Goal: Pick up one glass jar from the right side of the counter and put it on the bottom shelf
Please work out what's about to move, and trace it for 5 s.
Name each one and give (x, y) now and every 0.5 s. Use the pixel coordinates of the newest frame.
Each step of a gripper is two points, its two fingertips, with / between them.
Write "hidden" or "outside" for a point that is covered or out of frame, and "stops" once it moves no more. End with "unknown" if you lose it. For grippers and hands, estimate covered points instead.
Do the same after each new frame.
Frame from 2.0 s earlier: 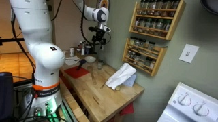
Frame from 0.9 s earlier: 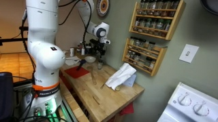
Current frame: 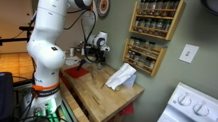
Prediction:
glass spice jar with black lid: (100, 65) (100, 65) (101, 65) (102, 61) (102, 60) (117, 59) (130, 56) (139, 50) (148, 45) (155, 43) (156, 45)
gripper: (102, 64)/(97, 61) (102, 65)/(98, 63) (102, 66)/(100, 64) (103, 63)/(101, 61) (104, 60)/(101, 58) (115, 60)/(112, 58) (132, 55)/(129, 53) (136, 53)/(133, 51) (150, 43)/(146, 41) (156, 41)/(152, 39) (157, 44)/(153, 42)

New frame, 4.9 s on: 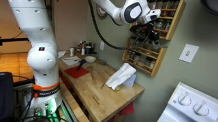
gripper: (157, 43)/(153, 42) (157, 46)/(153, 44) (158, 47)/(154, 45) (159, 48)/(155, 46) (160, 47)/(155, 45) (161, 47)/(156, 44) (161, 47)/(153, 44) (166, 46)/(158, 43) (161, 47)/(154, 43) (158, 46)/(153, 41) (154, 47)/(151, 41)

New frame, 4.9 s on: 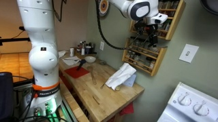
gripper: (155, 47)/(151, 41) (155, 47)/(153, 41) (152, 47)/(151, 41) (148, 47)/(151, 41) (147, 48)/(151, 42) (147, 48)/(152, 42) (149, 47)/(152, 43) (151, 45)/(152, 43) (153, 44)/(154, 42) (150, 48)/(155, 42) (149, 49)/(155, 42)

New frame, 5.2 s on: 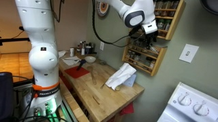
gripper: (149, 49)/(155, 42) (149, 48)/(154, 42) (148, 49)/(154, 42) (148, 48)/(153, 41) (147, 49)/(151, 42) (150, 45)/(151, 38) (152, 44)/(150, 37) (155, 44)/(148, 39) (156, 42)/(147, 39) (156, 42)/(145, 41) (155, 43)/(143, 44)

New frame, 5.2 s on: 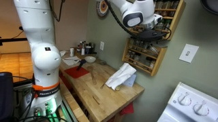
glass spice jar with black lid: (153, 48) (153, 48) (153, 48) (153, 48) (153, 48) (153, 48) (154, 48) (155, 47) (156, 47) stops
gripper: (156, 43)/(144, 44) (157, 43)/(145, 46) (156, 45)/(145, 48) (156, 43)/(145, 47) (155, 44)/(144, 48) (154, 45)/(147, 47) (155, 44)/(148, 46) (156, 44)/(149, 45) (159, 44)/(151, 44) (160, 45)/(153, 44) (161, 45)/(154, 43)

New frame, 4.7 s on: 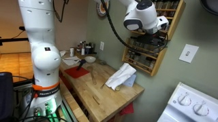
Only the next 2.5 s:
gripper: (160, 45)/(153, 44) (161, 45)/(155, 44) (166, 45)/(155, 43) (166, 45)/(154, 44) (165, 42)/(153, 40) (154, 38)/(141, 35)

